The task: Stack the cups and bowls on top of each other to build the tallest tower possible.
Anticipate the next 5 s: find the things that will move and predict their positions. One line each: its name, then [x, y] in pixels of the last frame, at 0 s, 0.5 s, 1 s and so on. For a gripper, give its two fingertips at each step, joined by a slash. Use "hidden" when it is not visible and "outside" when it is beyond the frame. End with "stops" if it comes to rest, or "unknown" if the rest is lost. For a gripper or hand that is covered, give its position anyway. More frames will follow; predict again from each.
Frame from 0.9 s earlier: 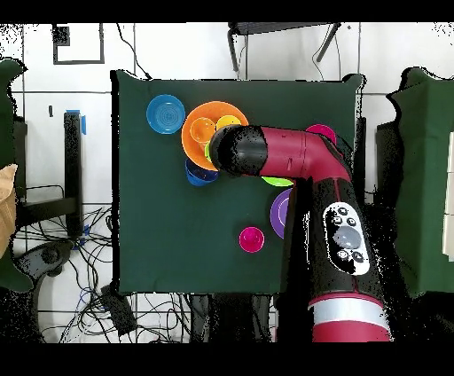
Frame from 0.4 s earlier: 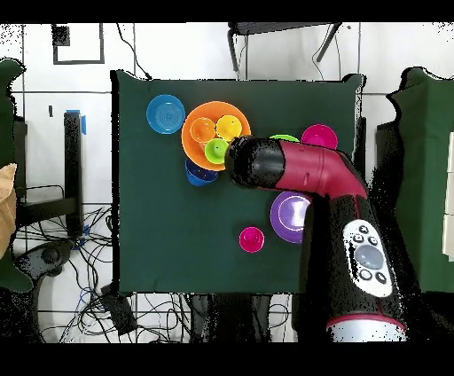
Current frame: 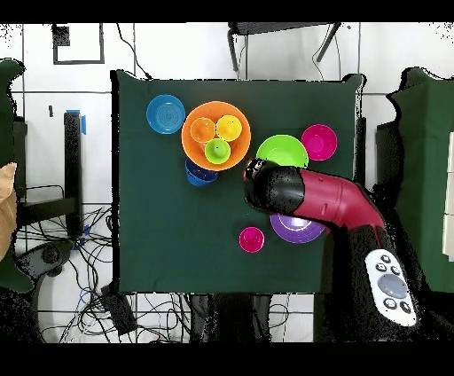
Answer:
gripper: [263, 168]/[277, 174] [274, 186]/[287, 192] [269, 193]/[282, 198] [275, 208]/[288, 212] [289, 225]/[302, 228] [288, 224]/[301, 227] [289, 219]/[302, 222] [288, 215]/[302, 219] [281, 208]/[294, 212] [273, 203]/[286, 206] [265, 201]/[278, 204]

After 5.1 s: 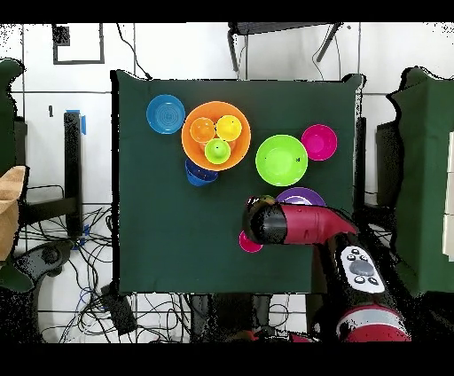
purple bowl: [299, 215] [299, 215] [299, 215] [299, 215] [299, 215] [300, 215] [308, 216] [311, 216] [314, 216] [314, 214] [305, 200]
gripper: [263, 201]/[276, 204] [259, 208]/[272, 210] [262, 214]/[275, 217] [268, 217]/[281, 220] [271, 220]/[283, 222] [275, 222]/[284, 224] [281, 219]/[281, 219] [285, 214]/[285, 214] [291, 208]/[291, 208] [290, 205]/[290, 205] [283, 187]/[283, 187]

